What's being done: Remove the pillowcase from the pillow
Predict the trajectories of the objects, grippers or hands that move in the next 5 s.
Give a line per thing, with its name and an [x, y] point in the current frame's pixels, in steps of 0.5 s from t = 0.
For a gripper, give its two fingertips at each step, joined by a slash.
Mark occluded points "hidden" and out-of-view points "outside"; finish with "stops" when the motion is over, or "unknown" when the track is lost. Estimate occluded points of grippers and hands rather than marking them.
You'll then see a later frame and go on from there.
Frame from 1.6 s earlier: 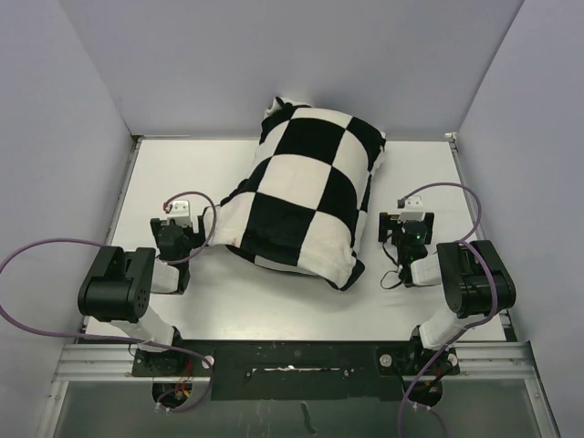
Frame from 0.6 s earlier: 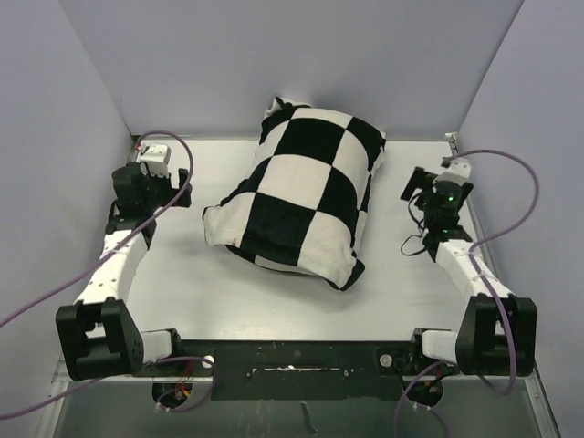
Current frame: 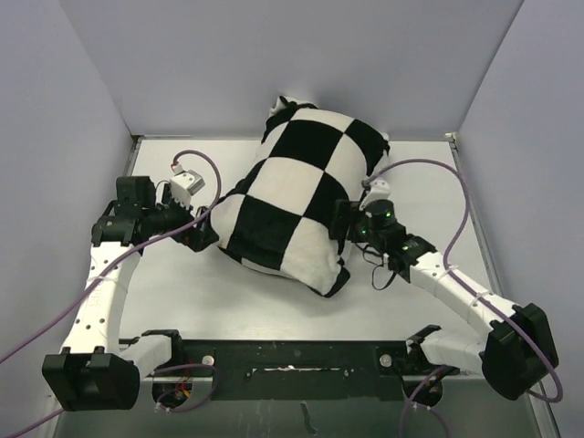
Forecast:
black and white checkered pillow: [302, 195] [298, 193] [293, 191] [292, 191] [290, 189] [287, 186] [283, 194] [271, 212] [287, 232] [287, 217] [285, 215]
robot's left gripper: [196, 220]/[219, 237] [180, 212]/[207, 230] [173, 221]/[199, 238] [163, 207]/[187, 227] [167, 198]/[190, 220] [182, 210]/[183, 212] [178, 204]/[180, 205] [161, 176]/[163, 177] [171, 173]/[173, 174] [181, 135]/[201, 143] [174, 187]/[191, 190]
robot's right gripper: [327, 224]/[357, 223] [239, 249]/[266, 236] [271, 254]/[300, 240] [360, 248]/[396, 246] [360, 257]/[392, 247] [354, 246]/[361, 242] [350, 245]/[352, 244] [365, 219]/[367, 218] [381, 176]/[384, 176] [353, 165]/[386, 160] [286, 169]/[318, 151]

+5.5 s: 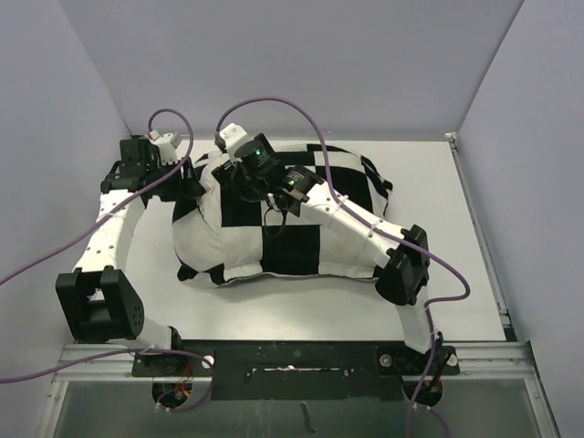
black and white checkered pillow: [283, 214] [283, 214] [283, 219] [283, 221] [261, 192] [238, 160] [227, 139] [241, 148] [239, 146] [237, 144] [234, 138]
robot's left gripper: [191, 194]/[206, 193] [181, 201]/[197, 201] [184, 199]/[192, 200] [193, 174]/[195, 174] [214, 102]/[216, 103] [252, 108]/[254, 109] [260, 145]/[262, 146] [262, 170]/[263, 171] [257, 168]/[258, 170] [253, 166]/[254, 168] [225, 167]/[237, 187]
robot's right gripper: [234, 185]/[262, 163] [246, 195]/[272, 178] [245, 204]/[272, 189] [281, 223]/[307, 207] [314, 276]/[337, 265] [259, 242]/[283, 229] [249, 228]/[274, 211] [280, 215]/[312, 183] [253, 206]/[276, 169] [244, 193]/[263, 161] [259, 165]/[261, 163]

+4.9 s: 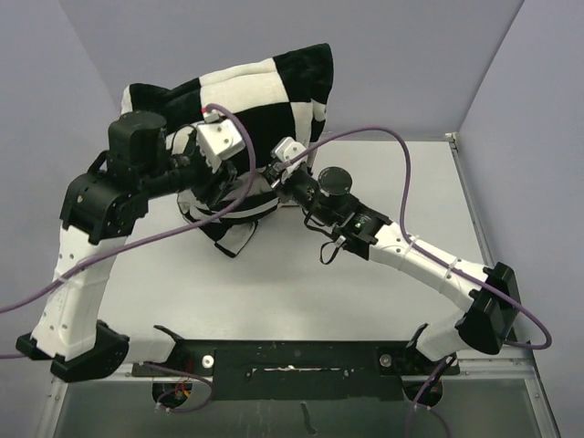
black and white checkered pillow: [235, 139] [231, 133] [236, 129] [249, 127] [258, 130] [247, 141] [240, 140] [234, 140] [239, 138] [250, 130] [261, 126]
robot's left gripper: [232, 163]/[243, 181] [211, 163]/[227, 190] [205, 138]/[218, 160] [209, 122]/[222, 137] [208, 118]/[227, 144] [191, 116]/[213, 146] [202, 167]/[215, 197] [203, 163]/[216, 192] [206, 155]/[219, 183] [206, 130]/[223, 153] [211, 118]/[228, 141]
robot's right gripper: [259, 166]/[261, 164] [254, 162]/[255, 160] [254, 160]/[256, 158] [256, 156]/[258, 154] [268, 162]/[270, 161] [271, 179]/[272, 177] [256, 177]/[258, 175] [253, 182]/[255, 180] [253, 183]/[255, 181] [257, 175]/[259, 173] [270, 168]/[272, 166]

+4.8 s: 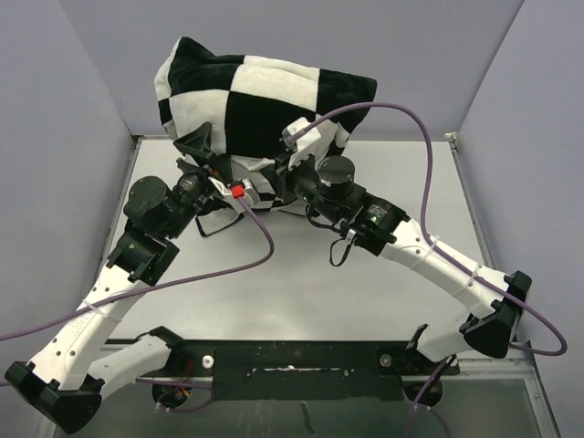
black and white checkered pillow: [256, 127] [270, 126] [284, 125] [300, 129] [285, 133] [294, 134] [305, 129] [299, 133] [288, 142] [279, 146] [273, 150]
robot's left gripper: [209, 123]/[226, 147] [207, 111]/[226, 136] [207, 95]/[229, 118] [238, 98]/[256, 119] [234, 120]/[251, 142] [259, 111]/[270, 130] [287, 106]/[287, 108] [264, 107]/[265, 109] [234, 117]/[236, 119] [252, 133]/[253, 135] [228, 146]/[229, 148]
robot's right gripper: [263, 170]/[265, 168] [276, 175]/[278, 173] [251, 174]/[253, 173] [270, 187]/[272, 186] [296, 186]/[298, 184] [275, 188]/[277, 186] [295, 175]/[297, 174] [299, 184]/[301, 183] [272, 206]/[274, 204] [305, 213]/[308, 211] [259, 244]/[274, 216]

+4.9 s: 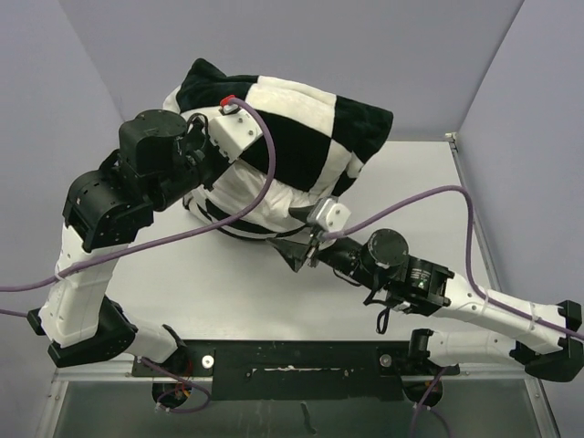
black and white checkered pillow: [272, 150] [283, 151] [282, 151] [282, 151] [282, 151] [279, 151] [280, 150] [280, 149] [290, 149] stops
robot's left gripper: [228, 145]/[229, 147] [228, 146]/[229, 148] [225, 144]/[227, 146] [226, 144]/[228, 145] [226, 147]/[228, 149] [223, 147]/[225, 148] [224, 145]/[226, 147] [224, 146]/[226, 148] [205, 146]/[222, 167] [241, 140]/[255, 168] [228, 114]/[242, 140]
robot's right gripper: [267, 236]/[283, 211] [241, 243]/[254, 209] [274, 216]/[297, 179] [220, 214]/[231, 182] [226, 184]/[242, 153] [221, 183]/[236, 154] [211, 197]/[224, 167] [227, 162]/[229, 158] [259, 154]/[260, 152] stops

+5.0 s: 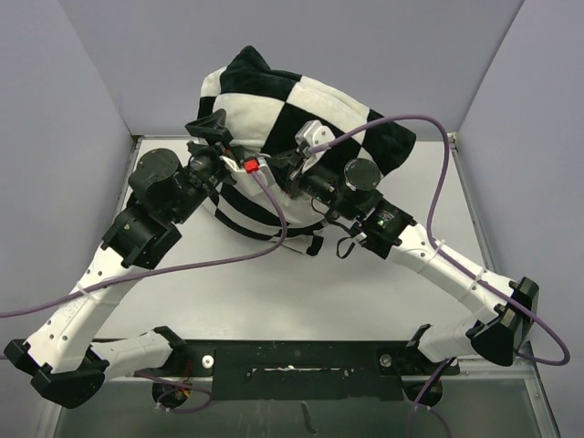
black and white checkered pillow: [294, 149] [300, 148] [307, 148] [313, 152] [308, 153] [305, 158] [305, 159] [303, 153] [285, 145] stops
robot's left gripper: [225, 111]/[240, 137] [224, 89]/[244, 113] [235, 89]/[256, 110] [249, 80]/[269, 104] [248, 107]/[257, 120] [219, 114]/[237, 134] [232, 118]/[255, 144] [264, 135]/[265, 137] [250, 153]/[260, 176] [252, 150]/[259, 177] [258, 158]/[262, 191]
robot's right gripper: [261, 158]/[263, 156] [263, 153]/[265, 152] [252, 157]/[254, 155] [281, 173]/[283, 171] [274, 181]/[276, 179] [240, 193]/[242, 191] [237, 196]/[238, 194] [272, 185]/[273, 183] [252, 189]/[252, 188] [255, 201]/[256, 200] [257, 201]/[257, 199]

